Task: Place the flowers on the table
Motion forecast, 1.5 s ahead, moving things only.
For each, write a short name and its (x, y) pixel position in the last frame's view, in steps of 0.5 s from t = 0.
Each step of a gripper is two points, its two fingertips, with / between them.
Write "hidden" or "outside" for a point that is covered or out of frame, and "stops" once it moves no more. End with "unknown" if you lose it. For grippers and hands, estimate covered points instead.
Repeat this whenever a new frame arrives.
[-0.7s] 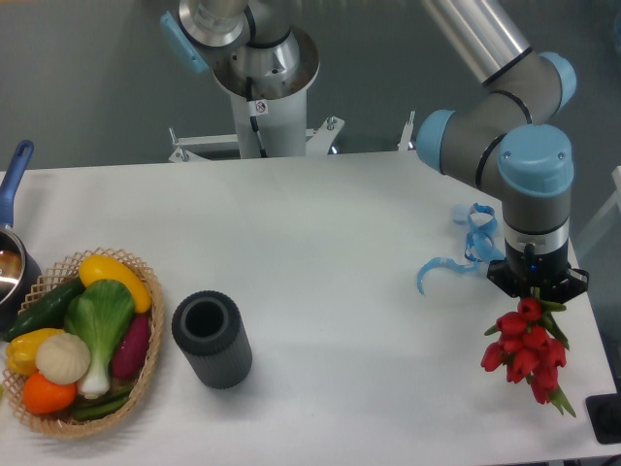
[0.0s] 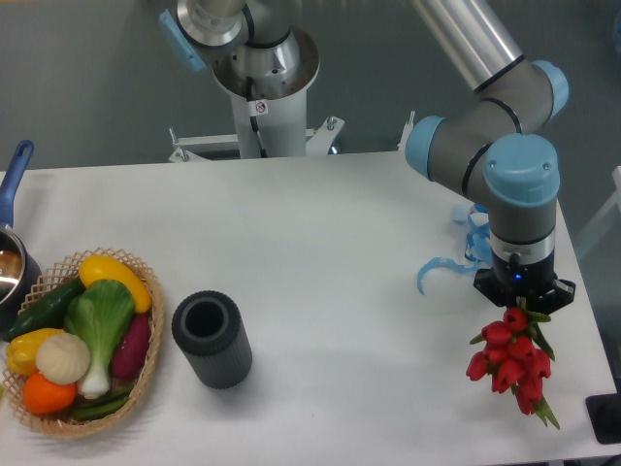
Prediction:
red tulip bouquet: (513, 358) (482, 388) (440, 378) (404, 360)
black robot gripper: (514, 308)/(531, 311) (486, 340)/(511, 343) (487, 335)/(536, 343) (495, 324)/(565, 335)

